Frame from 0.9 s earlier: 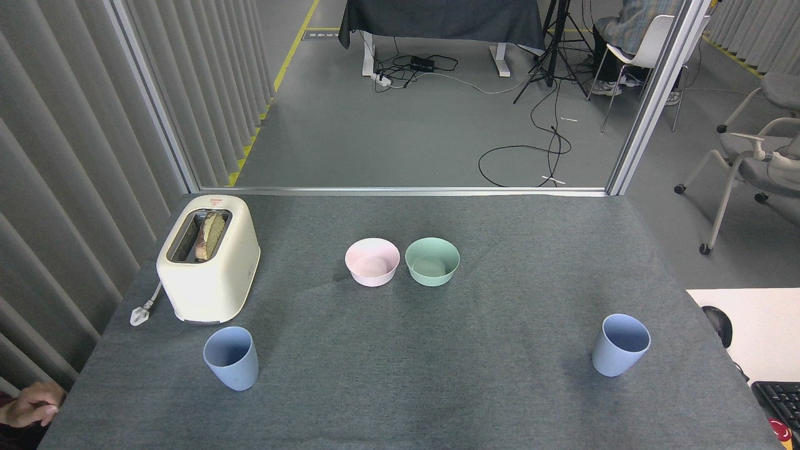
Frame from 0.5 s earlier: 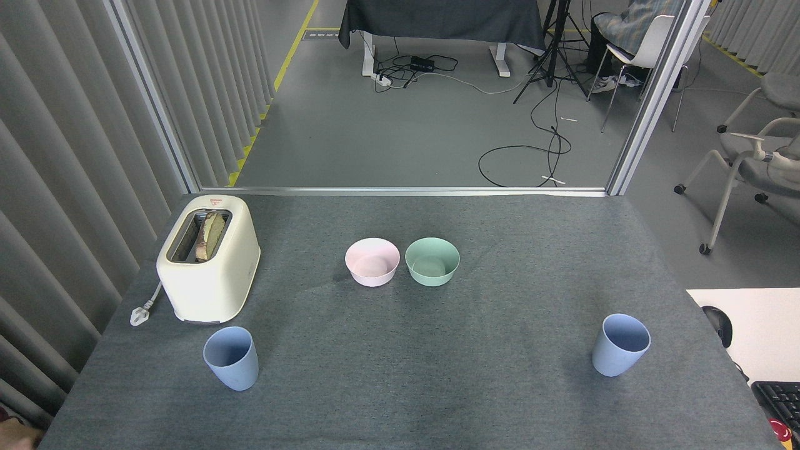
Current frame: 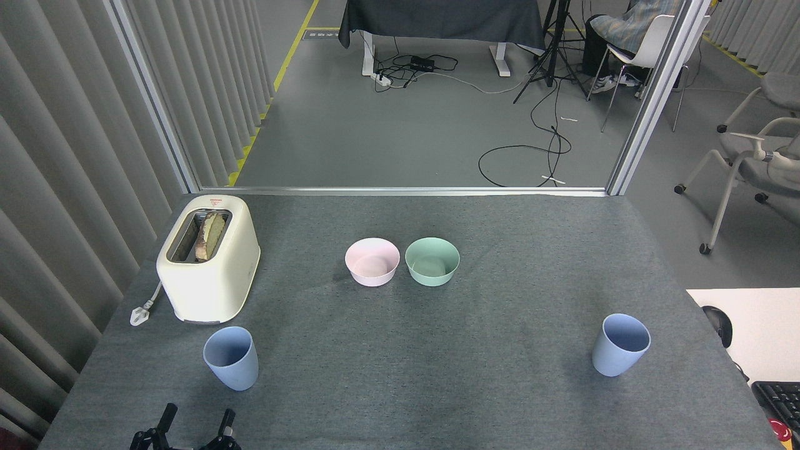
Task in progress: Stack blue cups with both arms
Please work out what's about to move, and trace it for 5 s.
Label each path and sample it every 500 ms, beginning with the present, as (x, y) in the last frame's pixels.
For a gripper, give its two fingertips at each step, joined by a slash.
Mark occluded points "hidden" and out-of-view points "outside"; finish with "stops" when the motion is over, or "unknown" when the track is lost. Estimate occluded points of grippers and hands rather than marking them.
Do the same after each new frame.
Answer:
blue cup: (231, 357) (231, 357) (246, 351) (281, 364) (370, 392) (406, 414) (414, 416) stops
robot's left gripper: (172, 400)/(225, 404) (200, 366)/(249, 370) (239, 344)/(257, 346) (261, 351)/(277, 356) (369, 381)/(383, 393) (394, 392)/(435, 430) (388, 405)/(429, 443) (239, 398)/(286, 412) (172, 387)/(223, 387) stops
robot's right gripper: outside outside outside outside outside outside outside outside (684, 446)/(621, 434) (662, 391)/(607, 381) (648, 356)/(597, 347)

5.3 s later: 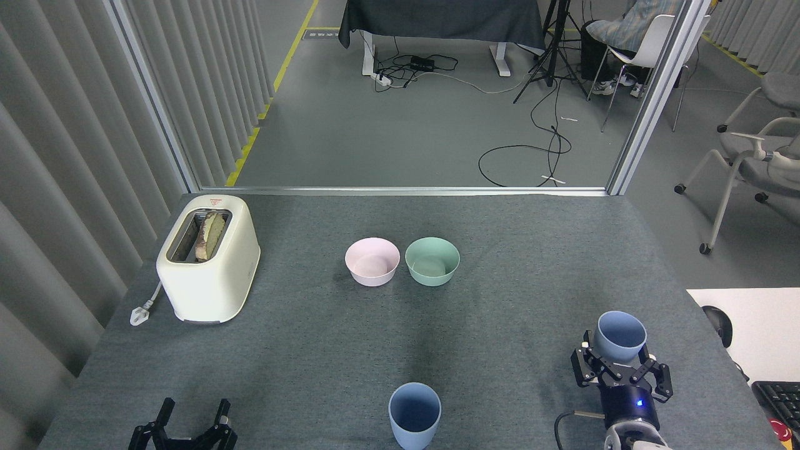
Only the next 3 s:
blue cup: (618, 341) (606, 333) (493, 357) (429, 383) (421, 397) (419, 406) (418, 403)
robot's left gripper: (169, 397)/(220, 397) (170, 397)/(221, 397) (172, 398)/(223, 398) (171, 400)/(222, 400) (170, 400)/(221, 399) (171, 400)/(222, 400) (166, 414)/(219, 416)
robot's right gripper: (642, 338)/(592, 330) (617, 325)/(588, 323) (492, 327)/(462, 341) (431, 364)/(400, 384) (446, 366)/(393, 398) (554, 358)/(495, 365) outside

